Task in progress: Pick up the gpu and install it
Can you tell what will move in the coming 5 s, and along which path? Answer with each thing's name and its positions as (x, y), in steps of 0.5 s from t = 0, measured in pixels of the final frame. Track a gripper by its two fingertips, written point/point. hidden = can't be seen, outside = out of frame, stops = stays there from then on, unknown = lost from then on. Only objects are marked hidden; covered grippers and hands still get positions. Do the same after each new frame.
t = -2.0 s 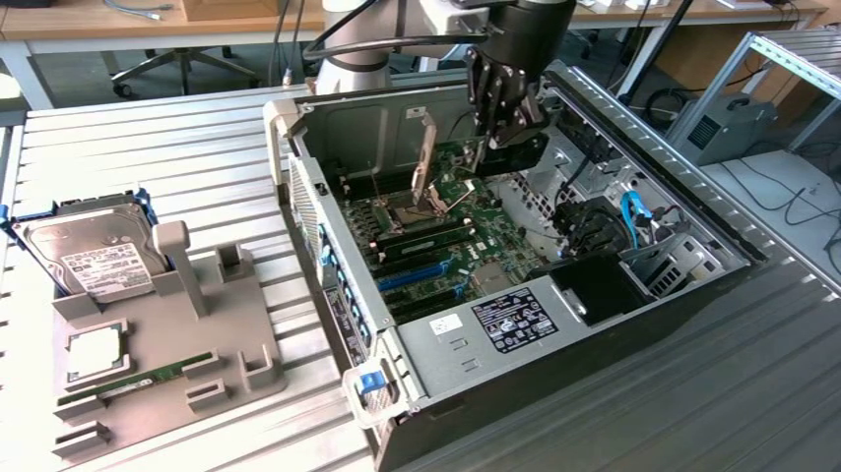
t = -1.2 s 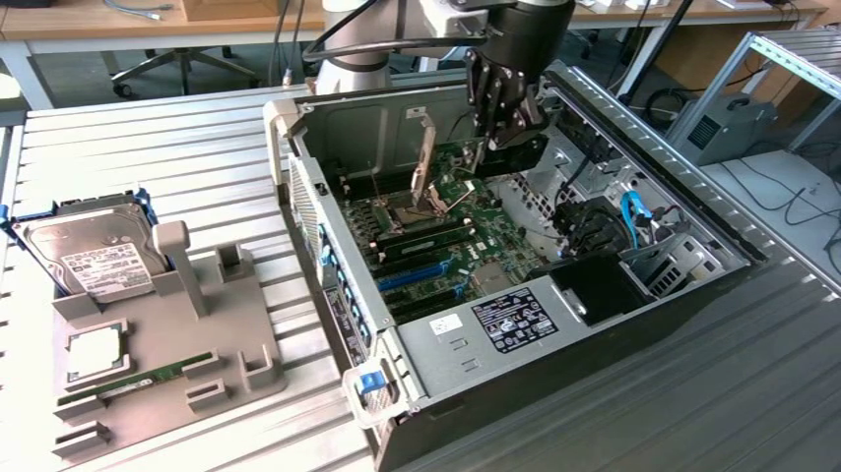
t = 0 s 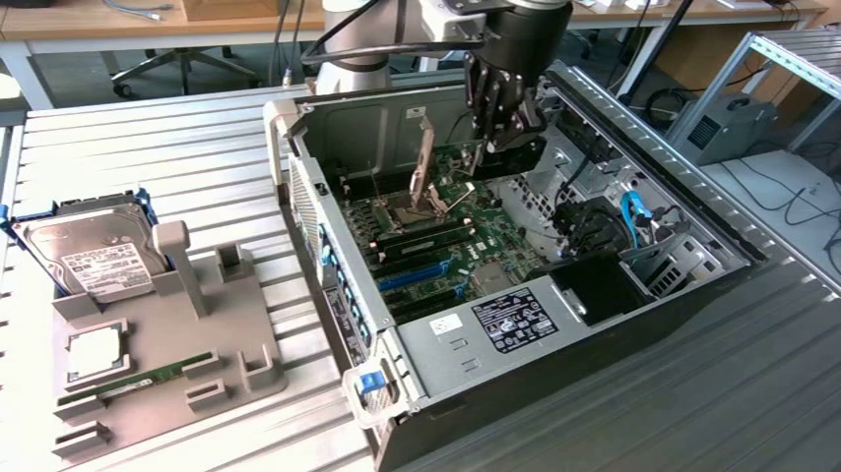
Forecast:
black graphics card with metal bracket: (480, 164) (478, 167) (477, 169) (476, 171) (474, 174) (472, 177) (470, 179) (468, 181) stops
gripper: (480, 150)/(487, 160) (479, 153)/(485, 163) (477, 155)/(484, 166) (476, 157)/(483, 167) (476, 159)/(482, 169) (472, 164)/(478, 174) (471, 165)/(477, 175) (469, 166)/(476, 176) (468, 168)/(474, 178) stops

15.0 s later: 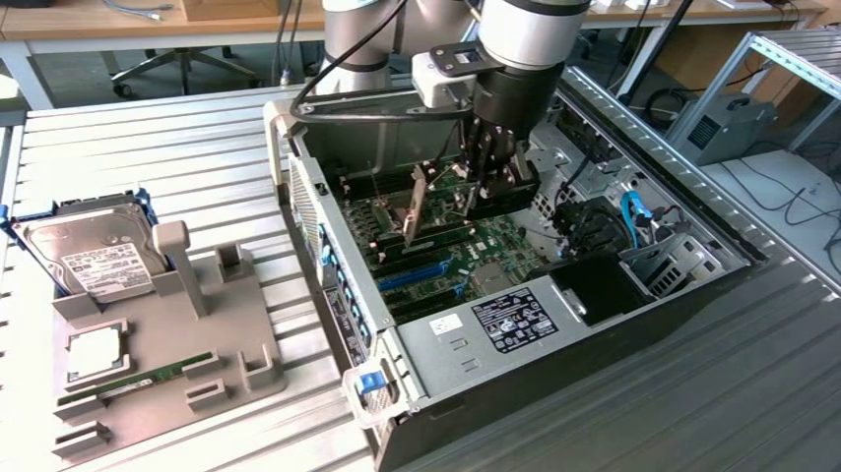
black graphics card with metal bracket: (473, 206) (474, 207) (474, 208) (474, 208) (470, 212) (467, 215) (463, 219) (461, 220) stops
gripper: (473, 192)/(480, 203) (474, 193)/(480, 204) (474, 194)/(481, 205) (475, 194)/(481, 206) (475, 195)/(482, 206) (474, 197)/(481, 208) (464, 204)/(470, 216) (459, 207)/(465, 219) stops

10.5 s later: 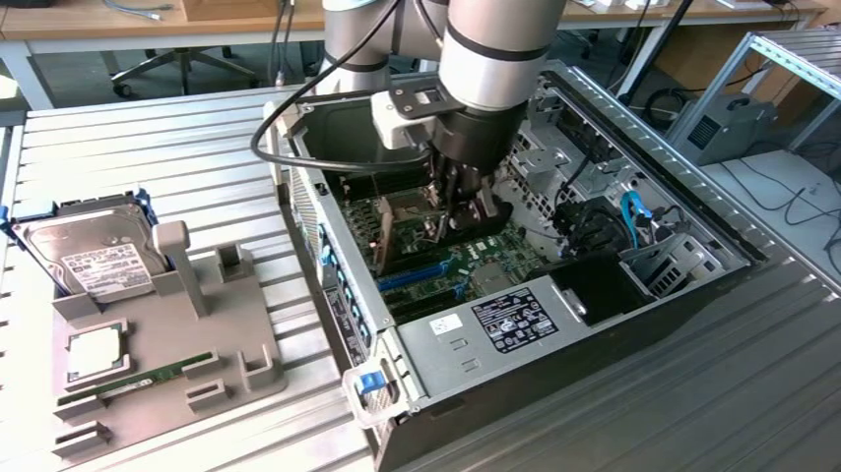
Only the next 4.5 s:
black graphics card with metal bracket: (444, 235) (439, 238) (434, 245) (428, 251) (422, 254) (417, 257) (414, 259) (413, 262) stops
gripper: (445, 219)/(451, 231) (439, 224)/(445, 236) (432, 230)/(438, 242) (426, 237)/(432, 248) (421, 240)/(427, 252) (417, 245)/(423, 257) (412, 248)/(417, 260) stops

